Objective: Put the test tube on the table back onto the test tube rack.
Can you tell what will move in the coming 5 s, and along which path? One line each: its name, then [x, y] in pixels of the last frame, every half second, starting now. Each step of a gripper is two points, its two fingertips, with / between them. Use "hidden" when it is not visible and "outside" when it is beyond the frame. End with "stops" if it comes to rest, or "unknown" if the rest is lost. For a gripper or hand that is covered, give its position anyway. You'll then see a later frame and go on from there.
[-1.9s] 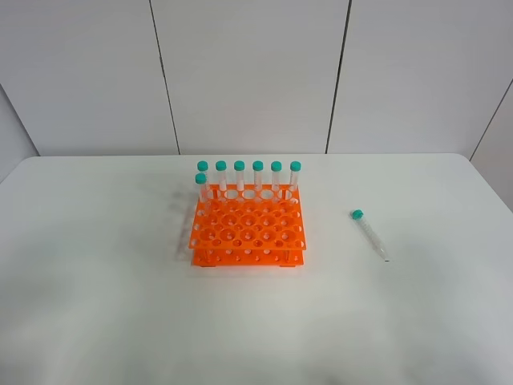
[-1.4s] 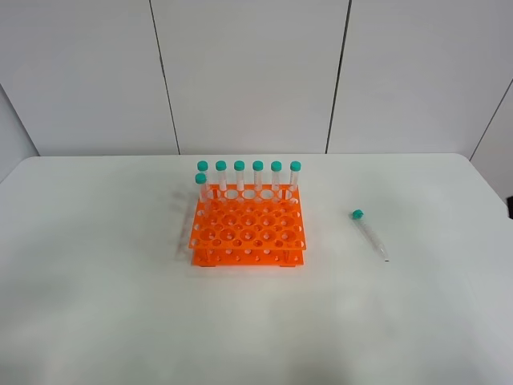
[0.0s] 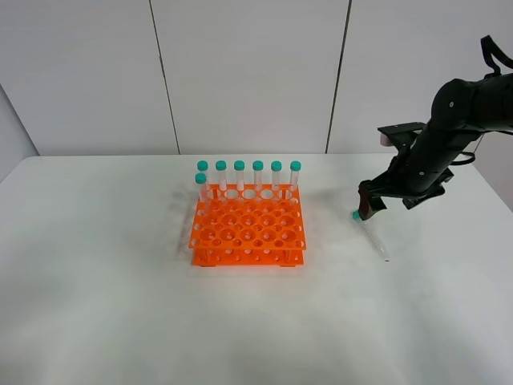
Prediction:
clear test tube with teal cap: [370, 234] [370, 234] [370, 234] [370, 233] [360, 223] [345, 210] [326, 201] [297, 204] [284, 201] [282, 202] [281, 205]
left gripper: outside outside outside outside outside outside outside outside [157, 144]/[137, 160] [216, 149]/[194, 162] [270, 164]/[249, 172]
right gripper: [364, 219]/[408, 208] [359, 230]/[401, 222] [355, 239]/[397, 232] [355, 232]/[381, 239] [349, 223]/[366, 237] [341, 219]/[356, 230] [327, 216]/[340, 225] [296, 215]/[304, 224] [282, 210]/[288, 220] [279, 211]/[286, 222] [278, 214]/[285, 225]

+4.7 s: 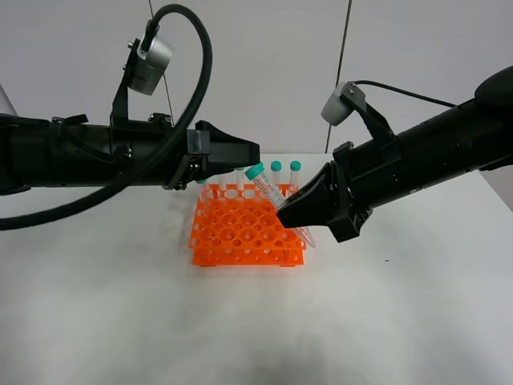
left gripper: [259, 153]/[236, 164] [278, 172]/[258, 178] [275, 172]/[261, 176] [272, 172]/[264, 175] stops
right gripper: [278, 214]/[285, 225] [278, 214]/[285, 225] [281, 217]/[288, 228] [279, 214]/[285, 225] [285, 203]/[280, 224] [299, 191]/[295, 215] [336, 176]/[361, 185] [377, 166]/[427, 161] [426, 166]/[490, 152] [446, 178]/[511, 159] [479, 312]/[511, 309]

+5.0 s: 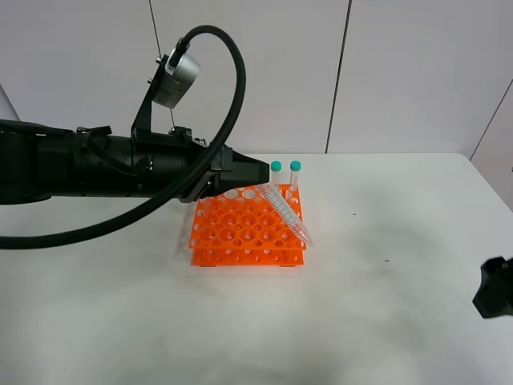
clear test tube with teal cap: [280, 205] [280, 205] [280, 205] [280, 202] [260, 134] [235, 159] [236, 158] [238, 158] [231, 162] [223, 170] [219, 179]
left gripper: [269, 172]/[265, 175] [269, 172]/[265, 175] [269, 172]/[265, 175] [268, 170]/[264, 173] [238, 91]/[232, 95] [221, 121]/[216, 123] [237, 130]/[225, 125] [253, 140]/[235, 127] [249, 146]/[230, 132] [240, 152]/[223, 139] [235, 162]/[219, 149]
right gripper: [479, 312]/[511, 309] [508, 324]/[511, 320] outside outside outside outside outside outside outside outside outside

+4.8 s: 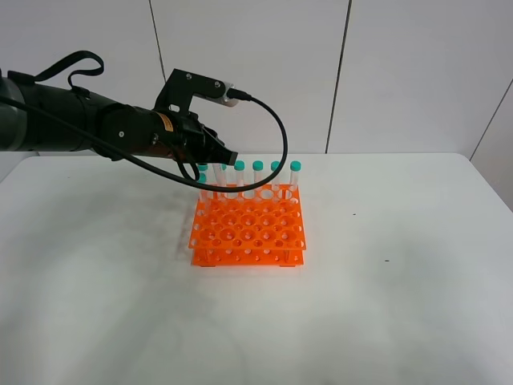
clear test tube with teal cap: [219, 176] [219, 184] [220, 191] [220, 195] stops
left gripper: [234, 158]/[218, 146] [235, 167]/[221, 154] [237, 176]/[223, 162] [237, 182]/[224, 167] [235, 185]/[223, 169] [234, 187]/[221, 171] [235, 188]/[222, 170] [236, 189]/[222, 169] [232, 157]/[219, 137] [208, 155]/[180, 142] [160, 166]/[119, 160]

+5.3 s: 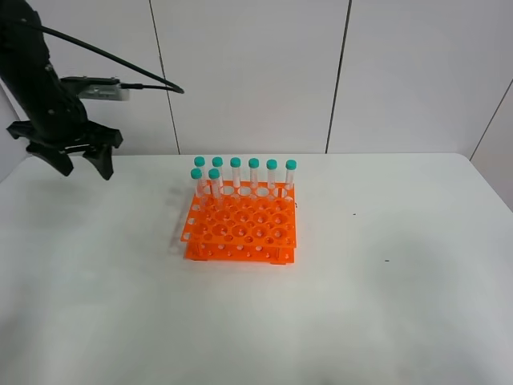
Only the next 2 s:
left gripper: [107, 179]/[67, 175] [86, 194]/[42, 194] [30, 268]/[0, 268] outside outside

